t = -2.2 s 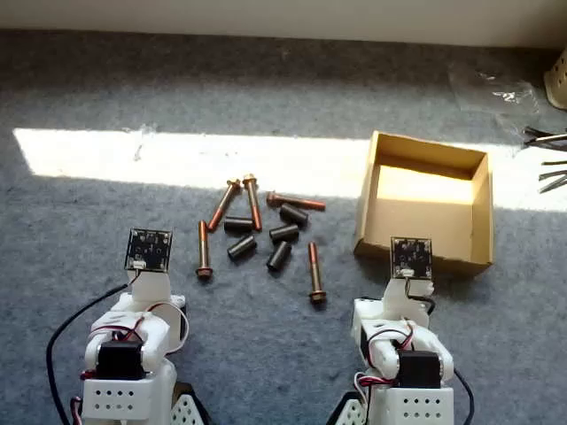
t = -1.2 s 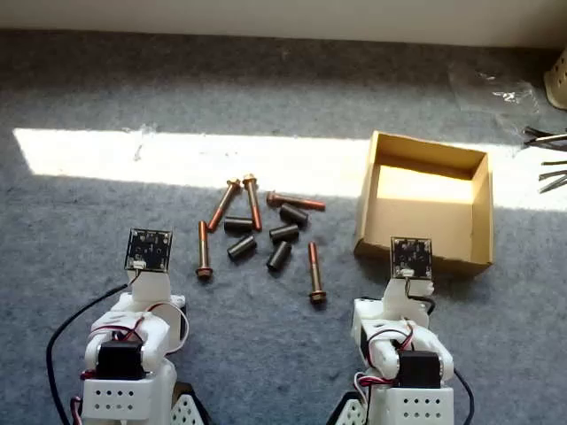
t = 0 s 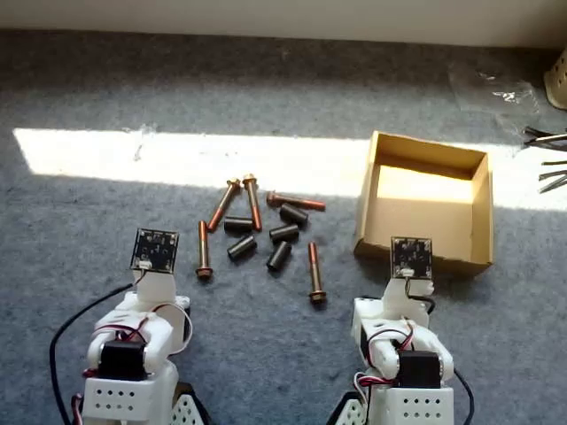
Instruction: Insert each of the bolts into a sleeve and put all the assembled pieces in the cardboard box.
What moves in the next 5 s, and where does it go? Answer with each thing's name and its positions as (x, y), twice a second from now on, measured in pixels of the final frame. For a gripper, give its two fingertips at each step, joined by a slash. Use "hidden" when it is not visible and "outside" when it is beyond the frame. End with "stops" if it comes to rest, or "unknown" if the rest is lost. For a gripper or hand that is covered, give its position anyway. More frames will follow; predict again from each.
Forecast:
left gripper: (164, 298)/(171, 299) (157, 286)/(164, 287) (148, 273)/(156, 275) (138, 259)/(145, 260) (129, 247)/(136, 248) (144, 248)/(151, 249) (155, 255)/(162, 256) (155, 260)/(162, 261) stops
right gripper: (389, 302)/(396, 302) (386, 299)/(393, 298) (384, 292)/(392, 290) (388, 271)/(395, 267) (379, 252)/(386, 248) (341, 245)/(349, 240) (316, 235)/(326, 228) (296, 229)/(311, 216) (286, 229)/(304, 210) (284, 230)/(302, 210) (283, 223)/(301, 205)

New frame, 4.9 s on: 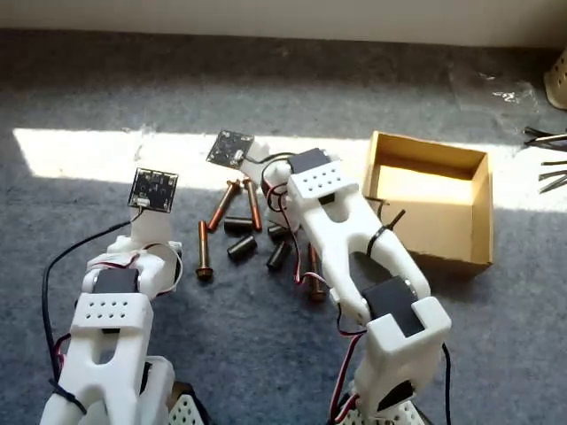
black cylindrical sleeve: hidden hidden hidden hidden hidden hidden (309, 197) (327, 211) (338, 237) (338, 250) (335, 254)
left gripper: (155, 263)/(162, 264) (155, 263)/(162, 264) (155, 263)/(162, 264) (155, 263)/(162, 264) (155, 263)/(162, 264) (155, 263)/(162, 264) (161, 253)/(169, 255) (175, 233)/(186, 236) (201, 212)/(218, 217) (214, 201)/(235, 208) (217, 200)/(239, 207)
right gripper: (282, 223)/(300, 205) (287, 222)/(304, 206) (287, 223)/(302, 207) (290, 222)/(299, 208) (292, 215)/(302, 201) (299, 185)/(312, 173) (302, 190)/(319, 179) (317, 218)/(337, 209) (327, 241)/(349, 234) (327, 253)/(349, 247) (324, 257)/(345, 251)

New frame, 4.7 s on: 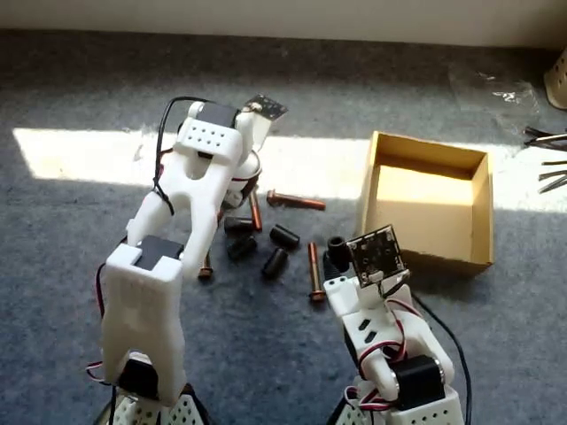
black cylindrical sleeve: (338, 252) (333, 255) (331, 256) (331, 256) (330, 258) (329, 256) (309, 253) (294, 239) (290, 232) stops
copper flange bolt: (224, 205) hidden hidden (224, 205) (224, 205) (226, 205) hidden hidden hidden (229, 180) (234, 179)
left gripper: (214, 199)/(236, 206) (219, 200)/(241, 208) (219, 197)/(241, 204) (216, 193)/(239, 201) (221, 193)/(236, 199) (224, 193)/(235, 197) (221, 180)/(232, 183) (227, 163)/(238, 167) (233, 156)/(245, 160) (232, 158)/(244, 163) (232, 162)/(246, 167)
right gripper: (327, 255)/(348, 250) (322, 259)/(343, 252) (321, 260)/(341, 252) (321, 260)/(341, 252) (319, 262)/(340, 254) (318, 260)/(339, 252) (298, 257)/(319, 248) (283, 244)/(304, 233) (278, 237)/(299, 226) stops

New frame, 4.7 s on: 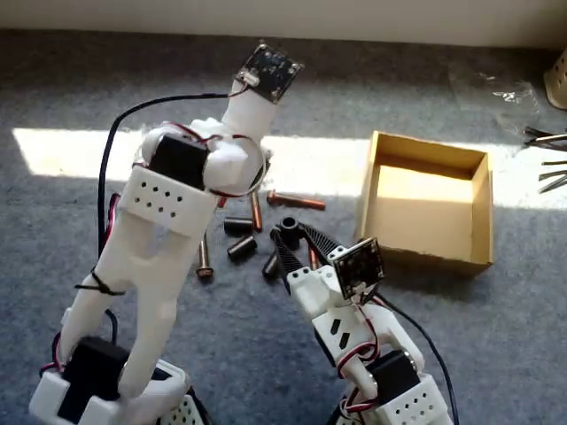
black cylindrical sleeve: (290, 232) (286, 234) (282, 236) (260, 241) (262, 236) (272, 235) (273, 235) (271, 236) (270, 236) hidden (276, 235)
copper flange bolt: (229, 180) (237, 178) (245, 177) (240, 188) (237, 189) (251, 194) (255, 196) (256, 197) (256, 197) (266, 209) (274, 222)
left gripper: (230, 160)/(243, 165) (233, 163)/(248, 168) (237, 166)/(253, 172) (229, 176)/(248, 182) (225, 178)/(245, 182) (239, 183)/(259, 188) (242, 185)/(263, 189) (243, 185)/(263, 190) (244, 186)/(264, 190) (253, 198)/(274, 203) (260, 198)/(290, 209)
right gripper: (278, 236)/(300, 227) (274, 238)/(296, 228) (270, 240)/(291, 230) (250, 246)/(269, 232) (252, 241)/(272, 228) (262, 240)/(282, 225) (263, 240)/(282, 225) (262, 241)/(281, 225) (261, 242)/(280, 225) (264, 239)/(282, 224) (267, 239)/(286, 224)

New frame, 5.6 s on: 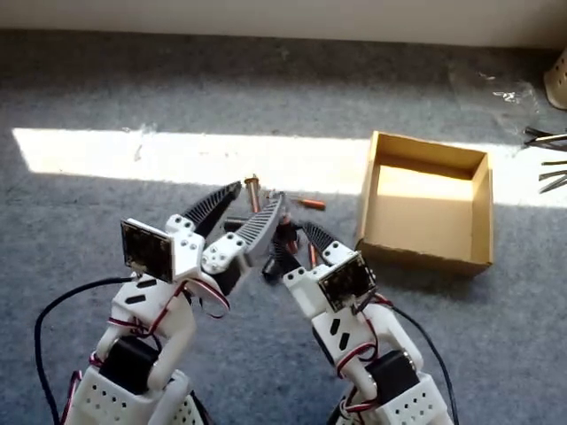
black cylindrical sleeve: (287, 232) (328, 239) (365, 218) (395, 187) hidden hidden (379, 202) (376, 201) hidden hidden hidden
copper flange bolt: (287, 231) (328, 236) (365, 217) (395, 189) (388, 202) (381, 199) (379, 204) (376, 204) hidden hidden hidden
left gripper: (239, 183)/(283, 194) (223, 182)/(234, 184) (222, 200)/(229, 202) (222, 205)/(228, 206) (212, 201)/(217, 202) (212, 201)/(217, 202) (210, 201)/(215, 201) (185, 195)/(191, 196) (166, 192)/(171, 193) (155, 192)/(161, 193) (146, 192)/(152, 192)
right gripper: (276, 238)/(298, 225) (317, 241)/(338, 232) (353, 218)/(375, 214) (385, 189)/(405, 188) (382, 197)/(400, 199) (377, 199)/(399, 201) (385, 186)/(410, 188) (406, 158)/(431, 160) (354, 169)/(377, 163) (328, 192)/(348, 183) (306, 217)/(324, 205)

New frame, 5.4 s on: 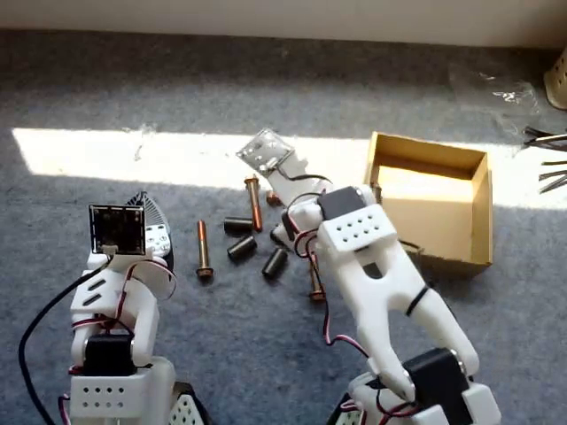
black cylindrical sleeve: (284, 236) hidden hidden hidden hidden hidden hidden hidden hidden hidden (292, 186)
right gripper: (290, 236)/(307, 222) (286, 238)/(303, 223) (282, 241)/(299, 224) (279, 243)/(296, 225) (279, 243)/(296, 224) (277, 240)/(294, 221) (280, 246)/(293, 229) (281, 237)/(292, 223) (282, 220)/(296, 207) (283, 203)/(300, 192) (283, 193)/(302, 182)

